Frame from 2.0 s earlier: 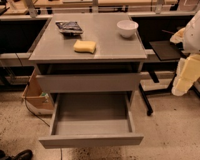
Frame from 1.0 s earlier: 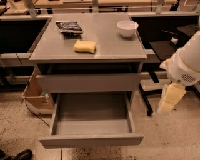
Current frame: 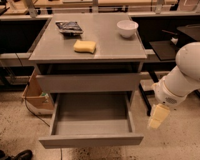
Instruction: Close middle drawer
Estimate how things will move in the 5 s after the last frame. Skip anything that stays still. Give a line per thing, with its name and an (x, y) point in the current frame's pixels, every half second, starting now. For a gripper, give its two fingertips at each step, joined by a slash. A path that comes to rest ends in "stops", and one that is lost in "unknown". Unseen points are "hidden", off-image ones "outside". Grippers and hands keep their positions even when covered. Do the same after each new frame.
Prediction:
robot gripper: (152, 128)/(152, 86) (149, 137)/(149, 96) (145, 145)/(145, 105) (141, 148)/(140, 110) (137, 151)/(137, 116) (134, 150)/(135, 116) (126, 148)/(128, 117) (120, 147)/(124, 116) (115, 143)/(120, 118) (111, 139)/(115, 121) (109, 135)/(111, 126)

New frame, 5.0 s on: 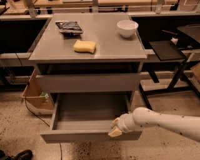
gray wooden drawer: (92, 117) (92, 110) (92, 108) (92, 108) (92, 108) (92, 108) (92, 108) (92, 108) (92, 108) (92, 107) (92, 106)
robot gripper: (109, 135)/(111, 126) (108, 126)/(109, 119) (107, 122)/(108, 117) (107, 123)/(109, 114) (107, 126)/(111, 110) (112, 133)/(117, 116) (117, 141)/(122, 123) (116, 140)/(117, 135) (113, 137)/(113, 136) (110, 133)/(110, 131) (107, 126)/(107, 124)

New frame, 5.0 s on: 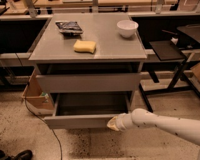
gray wooden drawer: (92, 106) (92, 106) (92, 104) (92, 102) (92, 100) (92, 97) (92, 95) (92, 94) stops
robot gripper: (107, 126)/(107, 124) (106, 126)/(106, 124) (105, 125)/(105, 123) (104, 123)/(104, 121) (104, 119)/(104, 117) (104, 115)/(104, 113) (104, 111)/(104, 110) (105, 110)/(105, 109) (108, 110)/(108, 108) (113, 114)/(114, 112) (119, 115)/(120, 114)

